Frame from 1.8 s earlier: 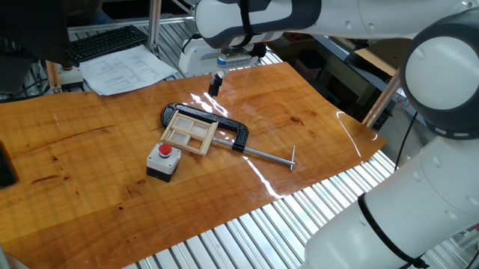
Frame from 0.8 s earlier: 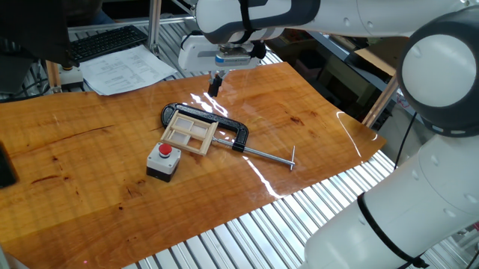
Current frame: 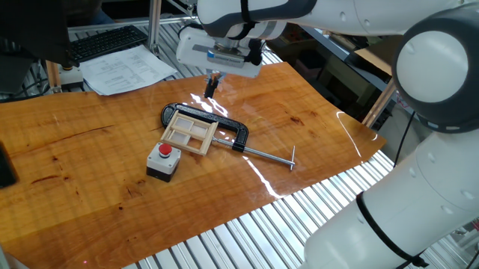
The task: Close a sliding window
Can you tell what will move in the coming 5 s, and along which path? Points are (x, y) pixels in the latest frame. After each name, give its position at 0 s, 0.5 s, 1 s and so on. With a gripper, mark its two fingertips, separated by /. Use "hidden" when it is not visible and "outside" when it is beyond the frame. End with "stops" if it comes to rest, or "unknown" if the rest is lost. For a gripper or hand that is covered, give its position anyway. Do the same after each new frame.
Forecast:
gripper: (207, 98)/(207, 98) (195, 99)/(195, 99) (189, 100)/(189, 100) (188, 100)/(188, 100) (188, 100)/(188, 100) (188, 100)/(188, 100) (180, 108)/(180, 108) (176, 115)/(176, 115) (175, 121)/(175, 121) (176, 123)/(176, 123) (178, 127)/(178, 127)

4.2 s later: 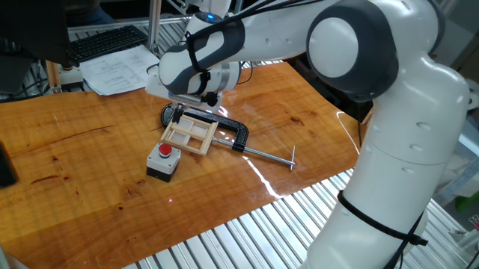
gripper: (175, 122)/(175, 122) (177, 126)/(177, 126) (178, 128)/(178, 128) (178, 130)/(178, 130) (180, 133)/(180, 133) (180, 137)/(180, 137) (180, 138)/(180, 138) (181, 139)/(181, 139) stops

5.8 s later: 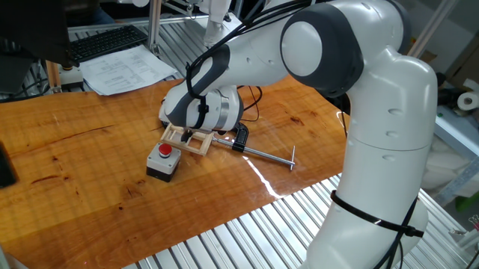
wooden sliding window sash: (180, 137) (181, 138) (183, 139) (185, 139) (188, 140) (192, 142) stops
gripper: (184, 141)/(184, 141) (186, 141)/(186, 141) (188, 142)/(188, 142) (189, 142)/(189, 142) (193, 143)/(193, 143) (195, 145)/(195, 145) (196, 145)/(196, 145) (197, 144)/(197, 144) (196, 142)/(196, 142) (191, 139)/(191, 139) (185, 134)/(185, 134)

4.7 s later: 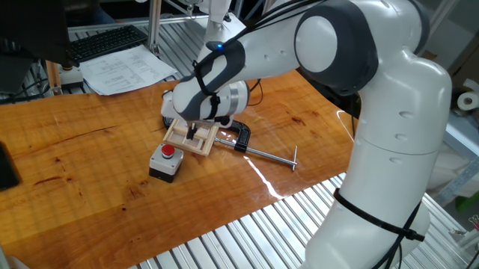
gripper: (191, 139)/(191, 139) (184, 134)/(184, 134) (182, 134)/(182, 134) (178, 136)/(178, 136) (178, 138)/(178, 138) (179, 140)/(179, 140) (181, 141)/(181, 141) (183, 141)/(183, 141) (183, 141)/(183, 141) (182, 136)/(182, 136) (184, 131)/(184, 131)

